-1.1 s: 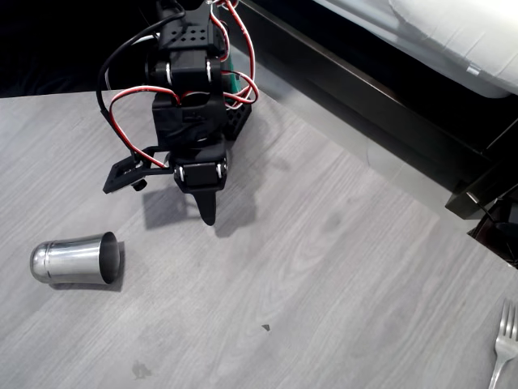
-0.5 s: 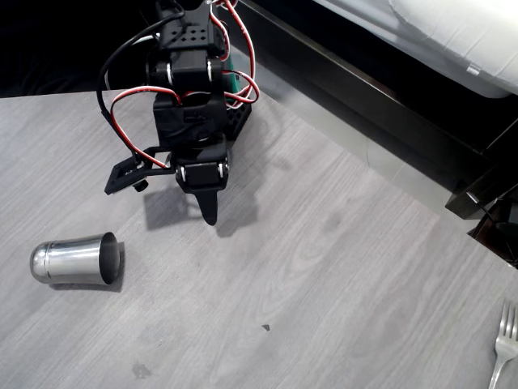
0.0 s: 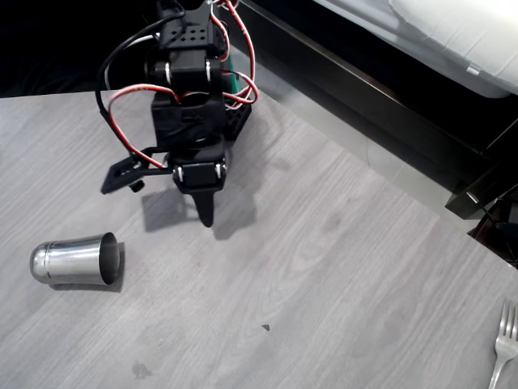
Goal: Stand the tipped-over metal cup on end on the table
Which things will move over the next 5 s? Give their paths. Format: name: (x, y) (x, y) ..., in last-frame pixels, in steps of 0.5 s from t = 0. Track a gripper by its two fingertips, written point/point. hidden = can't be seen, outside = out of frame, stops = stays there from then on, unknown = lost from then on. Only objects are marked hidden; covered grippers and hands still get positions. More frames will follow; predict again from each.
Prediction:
metal cup: (76, 260) (76, 260) (76, 260) (76, 260) (76, 260) (67, 269) (51, 283) (75, 300) (131, 307) (135, 319) (139, 326)
gripper: (209, 227)/(209, 227) (69, 221)/(69, 221) (41, 223)/(33, 243) (50, 237)/(33, 282) (61, 246)/(49, 289) (60, 253)/(53, 284) (42, 264)/(35, 293) (41, 304)/(72, 316) (94, 321)/(129, 330) (107, 337)/(141, 345) (113, 347)/(148, 355)

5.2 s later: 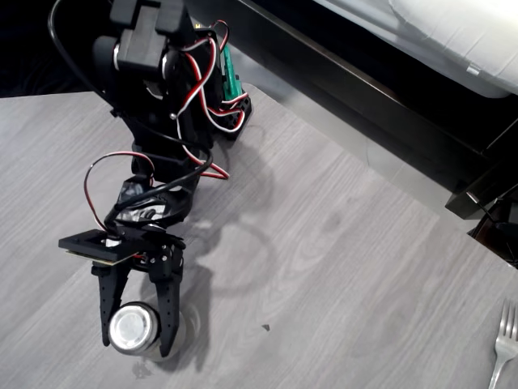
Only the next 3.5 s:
metal cup: (141, 330) (148, 338) (152, 343) stops
gripper: (109, 351)/(144, 359) (119, 364)/(154, 372) (105, 358)/(163, 371) (141, 289)/(137, 293) (211, 254)/(211, 254) (209, 229)/(209, 229) (204, 226)/(204, 226) (204, 226)/(204, 226)

